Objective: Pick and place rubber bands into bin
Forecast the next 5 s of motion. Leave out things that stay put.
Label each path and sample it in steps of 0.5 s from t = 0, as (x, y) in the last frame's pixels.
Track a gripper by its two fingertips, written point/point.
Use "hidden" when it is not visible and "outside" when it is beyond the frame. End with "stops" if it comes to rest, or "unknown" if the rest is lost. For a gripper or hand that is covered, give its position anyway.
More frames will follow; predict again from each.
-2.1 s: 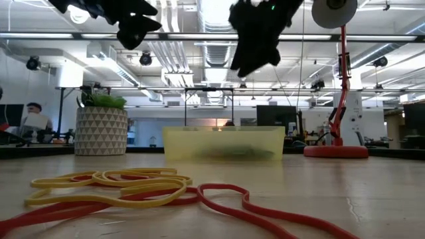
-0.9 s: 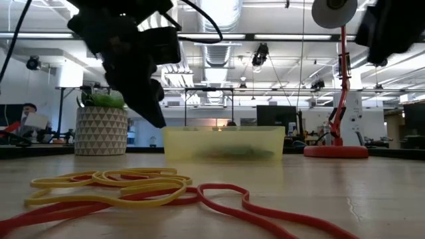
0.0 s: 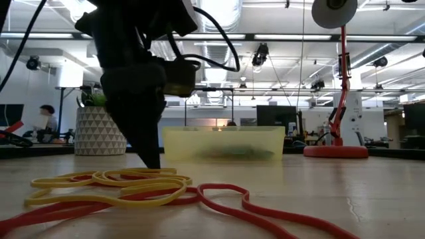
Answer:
yellow rubber band: (106, 177) (104, 175) (128, 163) (185, 113) (220, 69) (220, 91) (218, 118) (217, 132) (217, 143) (216, 153) (216, 154)
red rubber band: (116, 178) (116, 178) (119, 177) (143, 175) stops
yellow rubber band: (106, 191) (106, 191) (117, 189) stops
robot's left gripper: (150, 168)/(151, 169) (139, 177)/(139, 177) (165, 150)/(165, 150) (214, 87)/(214, 87) (230, 32)/(230, 32) (226, 63)/(226, 63) (222, 92)/(222, 92) (211, 104)/(213, 104) (211, 95)/(217, 94) (167, 85)/(154, 69) (154, 104)/(137, 89)
robot's right gripper: outside outside outside outside outside outside outside (404, 58)/(401, 73) (403, 59)/(399, 74) (396, 63)/(388, 74) (385, 65)/(378, 75)

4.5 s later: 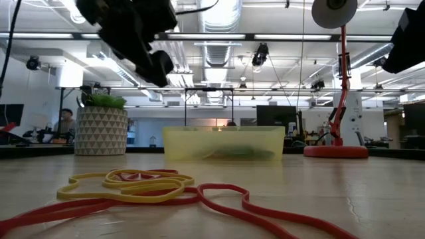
yellow rubber band: (149, 179) (149, 179) (149, 179) (149, 179) (149, 179) (147, 178) (161, 148) (186, 101) (180, 125) (174, 147) (170, 154)
red rubber band: (145, 175) (145, 175) (145, 175) (145, 175) (145, 175) (145, 175) (143, 146) (186, 101) (173, 124) (162, 145) (160, 152)
robot's left gripper: (164, 84)/(150, 68) (154, 109)/(138, 95) (151, 152)/(139, 148) (137, 161)/(126, 164) (133, 175)/(121, 179) (126, 179)/(125, 179) (152, 121)/(152, 121) (184, 49)/(184, 49) (164, 113)/(164, 113) (168, 118)/(168, 118) (167, 123)/(167, 122)
robot's right gripper: (394, 62)/(387, 74) (385, 65)/(378, 75) (389, 69)/(381, 77) (390, 81)/(383, 88) (390, 81)/(382, 88) (389, 83)/(382, 90) (389, 83)/(382, 90) (389, 82)/(383, 90) (387, 82)/(382, 90) (388, 84)/(382, 91) (388, 85)/(382, 92)

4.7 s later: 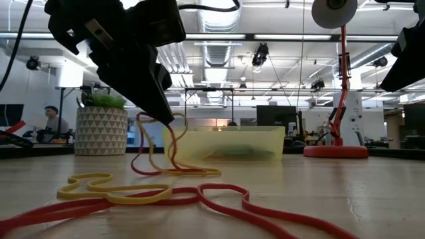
yellow rubber band: (175, 149) (167, 157) (160, 166) (153, 175) (153, 175) (153, 175) (162, 165) (178, 117) (190, 115) (199, 127) (209, 138)
red rubber band: (161, 147) (159, 156) (156, 164) (154, 172) (154, 172) (154, 172) (155, 172) (161, 167) (161, 168) (159, 170) (157, 172)
robot's left gripper: (169, 119)/(169, 119) (167, 125)/(165, 123) (156, 155)/(153, 155) (160, 161)/(157, 161) (154, 168)/(151, 168) (145, 179)/(144, 179) (160, 156)/(160, 156) (189, 71)/(189, 71) (205, 33)/(205, 33) (204, 64)/(204, 64) (199, 95)/(199, 95)
robot's right gripper: (388, 85)/(382, 92) (388, 85)/(382, 92) (387, 85)/(382, 92) (387, 84)/(382, 92) (387, 85)/(382, 92) (383, 85)/(379, 93) (383, 85)/(380, 93) (384, 85)/(379, 93) (375, 88)/(372, 94) (369, 88)/(368, 95) (360, 84)/(361, 93)

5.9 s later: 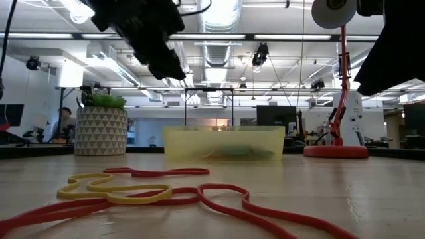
red rubber band: (156, 172) (156, 172) (156, 172) (156, 172) (156, 172) (158, 170) (169, 158) (185, 145) (207, 112) (216, 102) (218, 113)
robot's left gripper: (184, 78)/(181, 71) (155, 97)/(144, 90) (142, 136)/(124, 133) (143, 160)/(126, 161) (137, 177)/(119, 179) (119, 185)/(119, 185) (154, 150)/(154, 150) (170, 137)/(170, 137) (207, 76)/(207, 76) (226, 58)/(226, 58) (222, 84)/(222, 84)
robot's right gripper: (356, 86)/(358, 95) (352, 96)/(354, 103) (352, 94)/(354, 102) (351, 92)/(353, 100) (351, 91)/(353, 99) (350, 90)/(352, 99) (349, 89)/(352, 98) stops

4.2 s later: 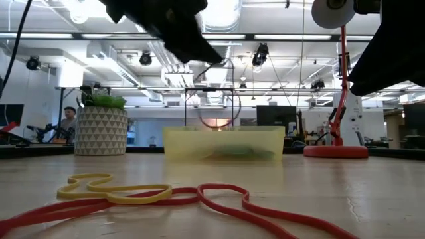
red rubber band: (214, 95) (217, 106) (219, 117) (222, 132) (222, 153) stops
robot's left gripper: (218, 61)/(218, 61) (224, 70)/(224, 70) (223, 87)/(223, 87) (222, 89)/(223, 88) (204, 41)/(203, 35) (152, 0)/outside outside outside outside outside outside
robot's right gripper: (349, 88)/(350, 96) (348, 87)/(350, 96) (347, 86)/(350, 95) (346, 83)/(349, 94) (346, 46)/(341, 63) (340, 5)/(331, 30) outside (82, 141)/(115, 151) (104, 171)/(125, 172) (126, 188)/(141, 186) (130, 212)/(141, 206)

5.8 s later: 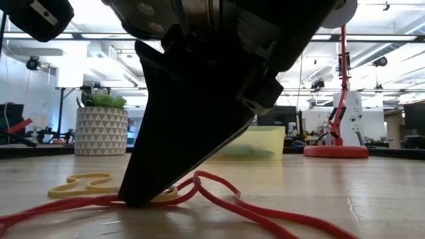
yellow rubber band: (112, 189) (114, 150) (145, 116) (192, 93) (199, 92) (204, 116) (208, 140) (209, 151) stops
robot's right gripper: (142, 220)/(142, 219) (131, 136)/(131, 136) (152, 48)/(152, 48) (192, 38)/(192, 38) (205, 45)/(205, 45) (205, 79)/(205, 79) (201, 103)/(203, 103) (208, 99)/(212, 101) (212, 51)/(215, 61) outside/(225, 12) outside

